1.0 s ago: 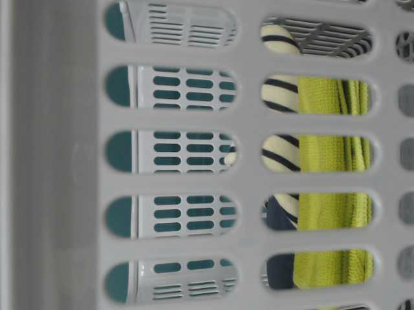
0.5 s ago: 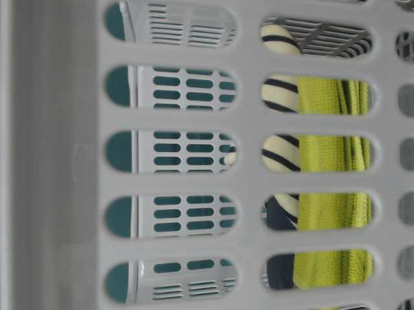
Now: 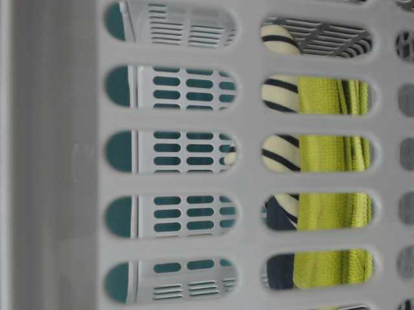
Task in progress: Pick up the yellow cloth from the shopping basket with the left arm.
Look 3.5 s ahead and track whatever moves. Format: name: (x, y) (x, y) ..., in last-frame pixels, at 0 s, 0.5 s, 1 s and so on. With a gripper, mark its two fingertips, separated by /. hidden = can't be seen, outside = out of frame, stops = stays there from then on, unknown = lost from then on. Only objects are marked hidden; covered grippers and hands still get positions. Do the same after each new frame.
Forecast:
black robot gripper: outside outside (308, 195)/(296, 184) (360, 188)/(355, 180) (354, 187)/(351, 181) outside outside outside

